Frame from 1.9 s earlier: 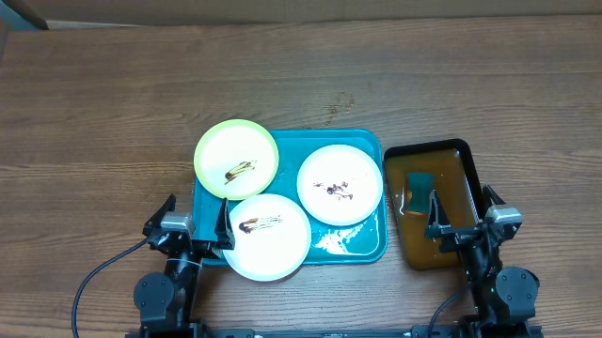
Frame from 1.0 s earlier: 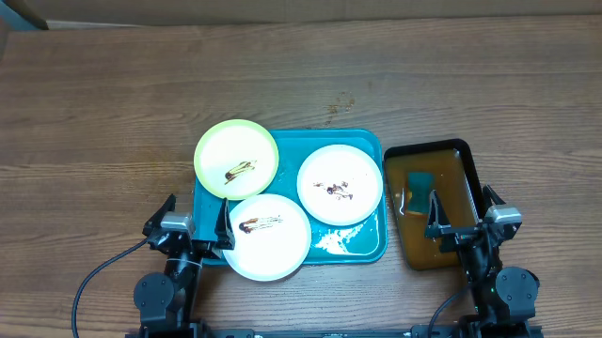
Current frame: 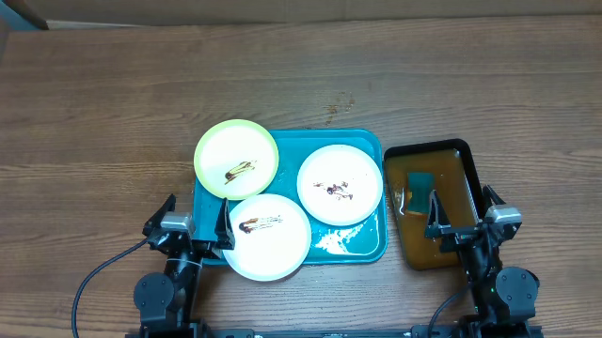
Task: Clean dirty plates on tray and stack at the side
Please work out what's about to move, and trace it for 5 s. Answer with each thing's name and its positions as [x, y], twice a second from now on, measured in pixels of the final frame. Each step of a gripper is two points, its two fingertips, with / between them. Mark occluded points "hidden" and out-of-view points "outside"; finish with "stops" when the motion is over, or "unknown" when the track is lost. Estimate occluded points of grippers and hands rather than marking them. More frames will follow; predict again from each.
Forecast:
robot's left gripper: [175, 197]/[223, 200] [175, 197]/[223, 200] [175, 197]/[223, 200] [178, 206]/[224, 205] [170, 208]/[219, 201] [173, 219]/[221, 208] [185, 226]/[227, 215] [203, 251]/[240, 238] [219, 263]/[248, 251] [226, 264]/[247, 255] [228, 260]/[245, 253]
robot's right gripper: [433, 194]/[484, 189] [433, 194]/[484, 189] [434, 194]/[484, 189] [435, 192]/[485, 187] [439, 193]/[487, 195] [432, 174]/[481, 179] [419, 164]/[466, 169] stops

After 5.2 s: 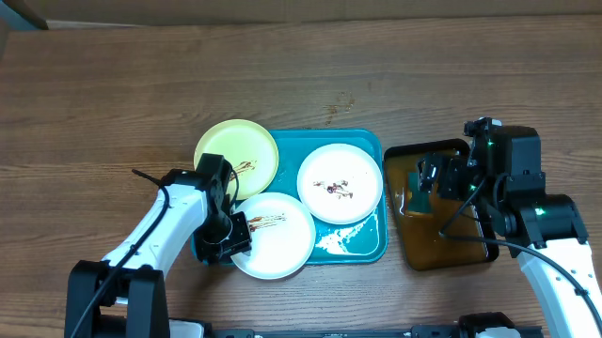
white plate: [272, 236] [275, 235] [280, 234] [284, 231] [287, 217] stops
pinkish white plate: [340, 184] [340, 179] [340, 173] [340, 168] [341, 153] stops
robot's left gripper: [230, 260]/[246, 254] [233, 259]/[246, 255] [236, 250]/[243, 247] [239, 240]/[240, 240] [243, 226]/[243, 226] [239, 223]/[239, 223] [240, 220]/[240, 220] [240, 220]/[240, 220] [241, 220]/[242, 220] [237, 222]/[252, 224] [239, 226]/[250, 226]
robot's right gripper: [419, 167]/[465, 171] [419, 167]/[465, 172] [419, 167]/[465, 172] [418, 168]/[465, 172] [420, 160]/[461, 163] [419, 168]/[457, 171] [416, 191]/[442, 195] [415, 201]/[428, 203] [428, 201]/[429, 201] [430, 191]/[431, 191] [429, 206]/[429, 206]

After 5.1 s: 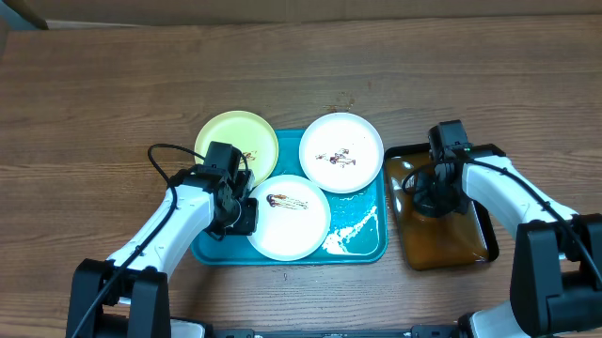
green and yellow sponge: [426, 197] [428, 172] [420, 168] [403, 168] [357, 170] [293, 188] [272, 203] [283, 205] [304, 209] [313, 208] [301, 198]
robot's left gripper: [239, 226]/[250, 226] [240, 226]/[250, 226] [237, 223]/[247, 223] [243, 225]/[243, 225] [246, 223]/[246, 223] [248, 223]/[248, 223] [249, 223]/[249, 223] stops
robot's right gripper: [430, 208]/[430, 208] [433, 173]/[433, 173] [422, 175]/[422, 175] [412, 173]/[413, 173] [353, 176]/[353, 176] [292, 191]/[292, 191] [275, 207]/[275, 207] [282, 206]/[282, 206] [317, 212]/[317, 212] [317, 204]/[317, 204] [309, 201]/[309, 201]

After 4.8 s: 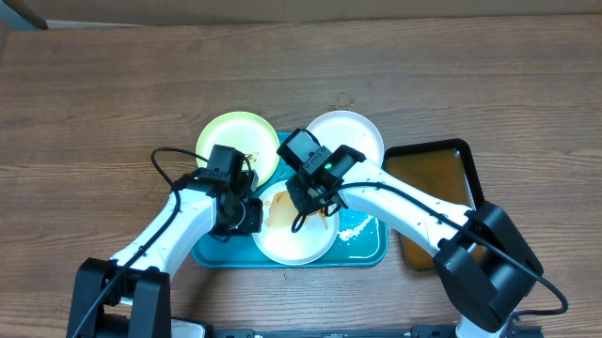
green and yellow sponge: [305, 199] [294, 197] [306, 197] [310, 208] [300, 209] [290, 209] [280, 209] [302, 211] [321, 213] [327, 219] [331, 214]
robot's right gripper: [311, 198]/[311, 198] [306, 201]/[306, 201] [318, 197]/[318, 197] [319, 220]/[319, 220] [301, 196]/[301, 196] [287, 212]/[287, 212] [285, 212]/[285, 212] [292, 209]/[292, 209] [332, 224]/[332, 224] [340, 223]/[340, 223] [330, 228]/[330, 228]

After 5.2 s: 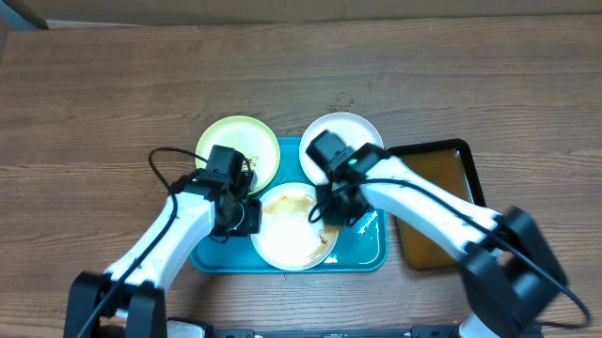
white plate: [294, 226] [273, 215] [268, 209] [276, 217] [283, 225] [283, 225] [288, 224] [291, 223] [296, 224] [297, 223] [291, 209]
green and yellow sponge: [332, 209] [399, 166] [423, 167] [430, 174] stops
robot's left gripper: [249, 225]/[249, 225] [230, 210]/[230, 210] [229, 181]/[229, 181] [246, 175]/[246, 175] [223, 196]/[271, 203] [234, 226]/[272, 227] [238, 230]/[272, 229] [238, 229]/[272, 227] [247, 227]/[265, 225] [256, 223]/[257, 223] [239, 194]/[239, 194]
robot's right gripper: [339, 211]/[339, 211] [406, 165]/[406, 165] [435, 177]/[435, 177] [434, 180]/[434, 180] stops

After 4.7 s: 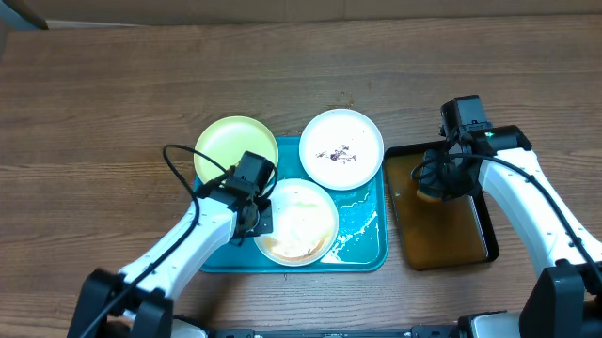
white plate: [295, 223] [287, 199] [279, 176] [272, 157] [266, 159] [258, 177] [242, 186] [221, 186] [182, 177] [149, 172] [132, 182]
green and yellow sponge: [430, 177] [430, 175] [429, 173] [429, 172] [428, 173] [423, 177] [420, 177] [417, 174] [417, 187] stops
black tub of brown water: [440, 204] [440, 204] [440, 204] [440, 204] [440, 204] [440, 204] [438, 200] [435, 195] stops
robot's left gripper: [250, 223]/[250, 223] [232, 187]/[232, 187] [232, 168]/[232, 168] [241, 155]/[241, 155] [238, 153]/[238, 153] [232, 173]/[232, 173] [203, 182]/[203, 182] [181, 195]/[181, 194] [133, 196]/[134, 196] [107, 195]/[107, 195] [91, 207]/[96, 202]
robot's right gripper: [435, 185]/[435, 185] [434, 181]/[434, 181] [434, 178]/[434, 178] [434, 178]/[434, 178] [434, 177]/[434, 177] [431, 175]/[431, 175] [413, 182]/[413, 182] [416, 182]/[416, 182] [419, 192]/[419, 192] [417, 198]/[417, 198] [418, 199]/[418, 199]

